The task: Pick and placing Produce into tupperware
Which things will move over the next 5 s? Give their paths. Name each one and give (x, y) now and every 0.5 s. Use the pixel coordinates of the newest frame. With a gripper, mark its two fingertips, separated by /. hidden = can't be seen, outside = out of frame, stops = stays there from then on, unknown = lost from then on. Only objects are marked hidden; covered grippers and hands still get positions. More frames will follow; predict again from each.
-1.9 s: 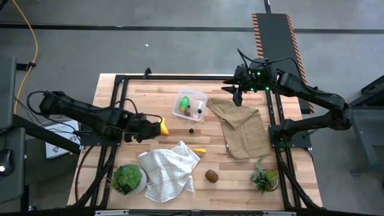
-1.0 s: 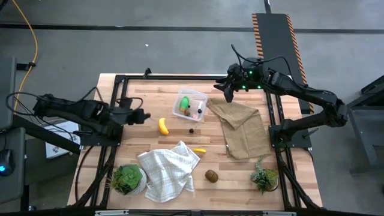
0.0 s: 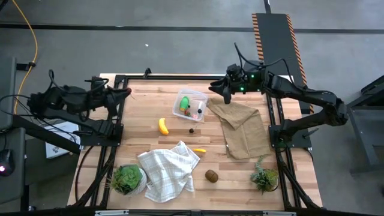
dark red cherry: (129, 91) (134, 89) (147, 86) (161, 80) (176, 84) (185, 83) hidden hidden hidden hidden hidden
robot's left gripper: (129, 90)/(131, 92) (135, 89)/(136, 92) (146, 86)/(147, 88) (161, 79)/(162, 81) (176, 84)/(177, 85) (183, 83)/(184, 84) (186, 85)/(187, 87) (189, 95)/(190, 98) (191, 98)/(192, 100) (194, 97)/(195, 99) (195, 99)/(197, 101)
robot's right gripper: (209, 88)/(210, 85) (208, 90)/(210, 86) (208, 90)/(210, 86) (208, 90)/(210, 86) (209, 87)/(210, 84) (210, 83)/(212, 80) (211, 83)/(213, 79) (215, 84)/(217, 80) (221, 83)/(223, 80) stops

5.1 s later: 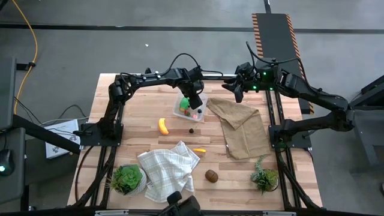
robot's left gripper: (195, 98)/(197, 101) (197, 101)/(199, 103) (196, 91)/(196, 92) (185, 91)/(185, 91) (173, 102)/(173, 103) (157, 126)/(157, 126) (148, 132)/(148, 132) (144, 135)/(144, 135) (144, 135)/(144, 135) (143, 137)/(143, 137) (142, 138)/(142, 138)
robot's right gripper: (222, 85)/(224, 82) (222, 86)/(224, 82) (236, 88)/(238, 84) (239, 104)/(239, 101) (233, 114)/(233, 111) (220, 134)/(220, 132) (214, 154)/(218, 150) (216, 172)/(221, 167) (208, 178)/(217, 169) stops

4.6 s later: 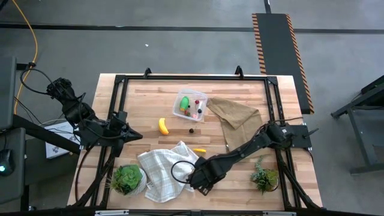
brown kiwi: hidden hidden hidden hidden hidden (211, 177) (211, 177) (211, 177) (209, 177) (207, 168) (203, 154)
robot's right gripper: (208, 182)/(216, 172) (210, 182)/(217, 172) (208, 183)/(214, 173) (208, 183)/(214, 174) (208, 183)/(214, 174) (206, 181)/(213, 172) (206, 181)/(213, 172) (207, 180)/(212, 173) (204, 181)/(209, 172) (201, 173)/(206, 164) (198, 160)/(203, 152)

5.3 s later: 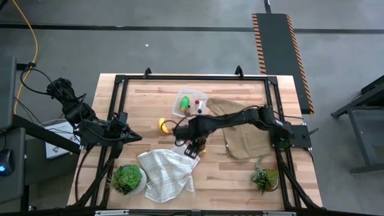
brown kiwi: (200, 145) (197, 133) (195, 121) (193, 112) hidden hidden hidden hidden hidden (193, 103) (190, 107)
robot's left gripper: (142, 139)/(142, 139) (142, 139)/(142, 139) (142, 136)/(142, 136) (142, 135)/(142, 135) (142, 134)/(142, 134) (142, 131)/(142, 131) stops
robot's right gripper: (195, 150)/(200, 142) (192, 138)/(197, 130) (193, 125)/(198, 118) (186, 113)/(192, 107) (183, 95)/(189, 91) (185, 95)/(190, 90) (187, 100)/(192, 94) (189, 100)/(193, 94) (189, 101)/(194, 95) (188, 103)/(193, 96) (187, 104)/(192, 97)

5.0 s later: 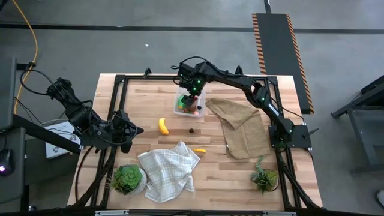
robot's right gripper: (187, 104)/(192, 97) (182, 120)/(185, 112) (190, 140)/(192, 130) (196, 145)/(197, 134) (200, 126)/(203, 114) (211, 134)/(213, 124) (205, 146)/(205, 136) (203, 158)/(203, 147) (199, 156)/(200, 145) stops

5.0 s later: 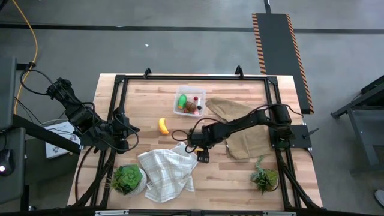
robot's right gripper: (199, 154)/(201, 143) (200, 154)/(201, 146) (201, 155)/(201, 147) (201, 152)/(202, 144) (200, 151)/(201, 142) (199, 150)/(200, 142) (196, 150)/(197, 142) (193, 153)/(194, 145) (193, 149)/(195, 141) (196, 149)/(198, 142) (198, 149)/(199, 142)

